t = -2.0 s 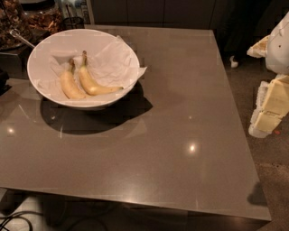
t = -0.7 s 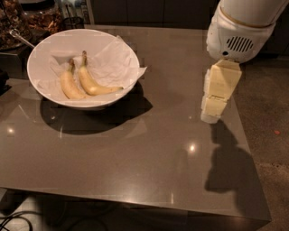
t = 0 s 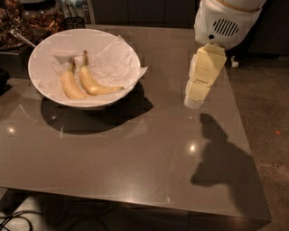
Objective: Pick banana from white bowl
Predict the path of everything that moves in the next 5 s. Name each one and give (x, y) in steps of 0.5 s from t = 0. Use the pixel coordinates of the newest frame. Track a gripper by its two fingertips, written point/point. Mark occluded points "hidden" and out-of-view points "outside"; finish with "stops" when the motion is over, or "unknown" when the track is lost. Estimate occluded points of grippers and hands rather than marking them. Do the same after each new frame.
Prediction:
robot gripper: (193, 106)/(201, 37) (174, 89)/(184, 32) (155, 73)/(167, 27) (132, 61)/(148, 25) (103, 55)/(126, 30) (93, 55)/(121, 30) (86, 57)/(117, 35) (83, 62)/(114, 42) (81, 65)/(111, 49) (80, 70)/(108, 55) (78, 75)/(106, 61)

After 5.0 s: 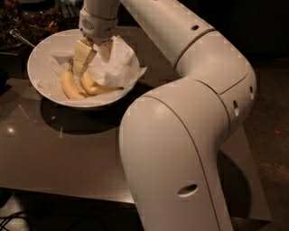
long yellow banana: (93, 83) (93, 83) (93, 83) (93, 83) (93, 83) (93, 83) (93, 83) (93, 83) (93, 83) (94, 81) (99, 75)
robot gripper: (78, 75)/(106, 61) (80, 79)/(103, 67) (83, 81)/(103, 71) (84, 84)/(104, 74) (84, 86)/(105, 76) (85, 88)/(106, 79) (84, 92)/(103, 83) (84, 92)/(101, 84) (87, 92)/(97, 85) (88, 89)/(98, 83) (93, 82)/(103, 76)

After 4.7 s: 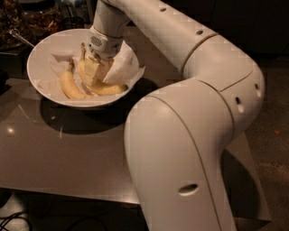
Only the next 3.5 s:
long yellow banana: (95, 80) (101, 73) (105, 68) (106, 63) (106, 62) (119, 76) (127, 89) (131, 97)
robot gripper: (89, 87)/(99, 81) (95, 80)/(105, 74) (97, 75)/(108, 69) (99, 72)/(110, 66) (98, 71)/(109, 65) (109, 86)/(120, 79) (115, 98)/(127, 91) (118, 105)/(131, 98)

